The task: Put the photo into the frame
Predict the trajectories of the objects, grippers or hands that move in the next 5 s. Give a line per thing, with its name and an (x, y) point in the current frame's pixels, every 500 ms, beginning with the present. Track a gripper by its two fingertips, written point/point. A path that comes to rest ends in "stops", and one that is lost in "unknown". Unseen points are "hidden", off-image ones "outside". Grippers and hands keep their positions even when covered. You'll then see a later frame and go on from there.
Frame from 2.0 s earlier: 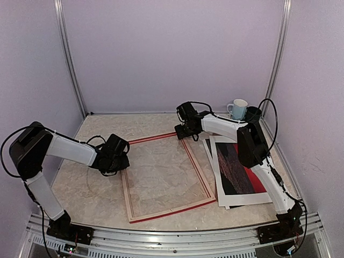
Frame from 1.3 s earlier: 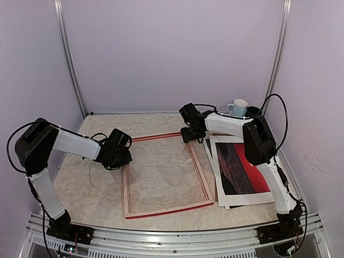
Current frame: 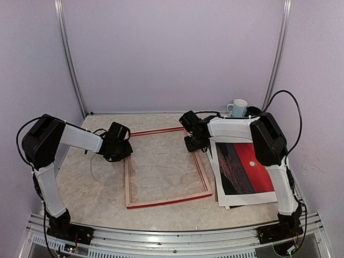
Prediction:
red-edged wooden picture frame: (162, 164) (162, 164) (162, 164) (162, 163) (161, 162) (161, 162) (161, 162) (159, 160) (151, 150) (153, 153) (155, 154)
robot's left gripper: (125, 154)/(127, 152) (124, 153)/(127, 152) (124, 153)/(127, 152) (124, 153)/(127, 151) (123, 153)/(126, 151) (123, 153)/(126, 151) (123, 153)/(126, 151) (121, 152)/(124, 150) (114, 147)/(116, 146) (119, 144)/(122, 143) (124, 130)/(129, 129)
robot's right gripper: (193, 148)/(201, 146) (195, 154)/(202, 151) (198, 160)/(205, 158) (197, 167)/(204, 164) (201, 170)/(209, 167) (203, 176)/(211, 173) (206, 185)/(212, 181) (207, 178)/(216, 174) (198, 150)/(207, 148) (187, 148)/(195, 146) (186, 149)/(193, 148)

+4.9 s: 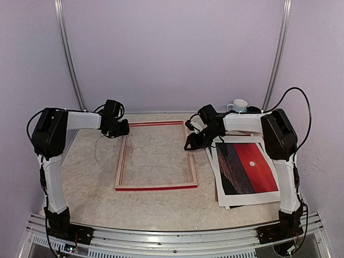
red-edged wooden picture frame: (155, 154) (155, 154) (155, 154) (155, 154) (155, 154) (155, 155) (155, 157) (155, 158) (156, 160) stops
robot's left gripper: (123, 133)/(129, 131) (121, 128)/(127, 126) (120, 129)/(126, 128) (122, 128)/(128, 127) (124, 128)/(128, 127) (122, 131)/(125, 131) (120, 136)/(124, 135) (118, 140)/(121, 140) (118, 145)/(122, 144) (117, 151)/(121, 150) (121, 147)/(124, 147)

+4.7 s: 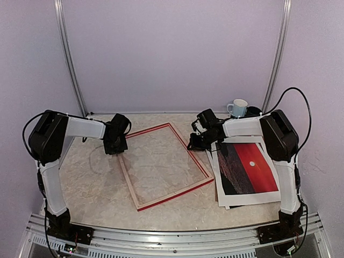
robot's left gripper: (117, 151)/(120, 151) (124, 144)/(127, 144) (126, 137)/(129, 136) (126, 137)/(129, 136) (126, 137)/(129, 137) (126, 137)/(129, 137) (124, 139)/(128, 139) (120, 144)/(124, 144) (121, 151)/(125, 151) (119, 158)/(123, 158) (114, 168)/(118, 168)
robot's right gripper: (188, 149)/(191, 149) (188, 146)/(195, 143) (164, 166)/(167, 154) (145, 190)/(145, 179) (145, 195)/(145, 186) (144, 194)/(144, 190) stops

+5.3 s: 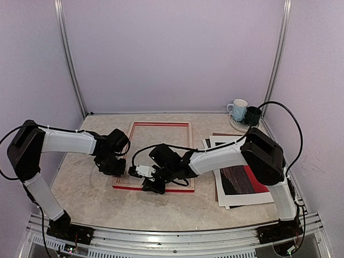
robot's left gripper: (116, 175)/(120, 175) (117, 173)/(122, 173) (124, 157)/(129, 157) (125, 144)/(136, 141) (157, 146)/(174, 142) (198, 182)/(215, 180) (215, 211)/(232, 207) (216, 210)/(229, 204) (219, 207)/(230, 200) (220, 205)/(226, 200) (222, 202)/(224, 201)
robot's right gripper: (144, 188)/(145, 185) (145, 186)/(146, 184) (145, 177)/(148, 166) (181, 134)/(194, 126) (216, 147)/(231, 146) (226, 161)/(242, 162) (227, 164)/(245, 167) (232, 155)/(249, 160) (232, 161)/(249, 166) stops

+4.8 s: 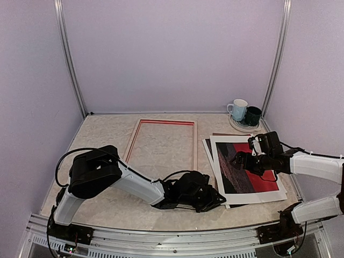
white mat board: (245, 168) (243, 164) (240, 160) (233, 157) (209, 151) (189, 149) (178, 148) (169, 148) (165, 147) (162, 147) (162, 147)
robot's left gripper: (222, 203)/(225, 200) (222, 201)/(222, 201) (219, 188)/(219, 188) (208, 179)/(208, 179) (183, 169)/(183, 169) (157, 178)/(157, 178) (142, 174)/(142, 174) (132, 174)/(132, 174) (126, 171)/(126, 171) stops
robot's right gripper: (231, 162)/(247, 167) (230, 162)/(246, 167) (232, 150)/(248, 155) (232, 150)/(248, 154) (232, 149)/(248, 154) (227, 152)/(242, 156) (221, 156)/(236, 160) (216, 156)/(231, 159) stops

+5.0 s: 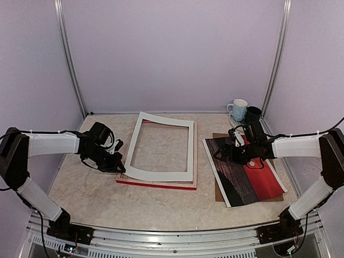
robot's left gripper: (124, 171)/(124, 171) (124, 168)/(124, 168) (124, 166)/(124, 166) (123, 165)/(123, 165) (123, 163)/(123, 163) (123, 163)/(124, 163) (120, 163)/(126, 162) (118, 156)/(127, 154) (124, 135)/(133, 133) (130, 147)/(139, 145) (130, 149)/(139, 146)
robot's right gripper: (214, 156)/(229, 159) (213, 157)/(228, 159) (213, 157)/(227, 159) (212, 157)/(227, 160) (212, 156)/(227, 159) (211, 157)/(225, 159) (209, 159)/(224, 161) (209, 160)/(223, 162) (194, 159)/(209, 157) (173, 167)/(182, 163) (174, 177)/(179, 174)

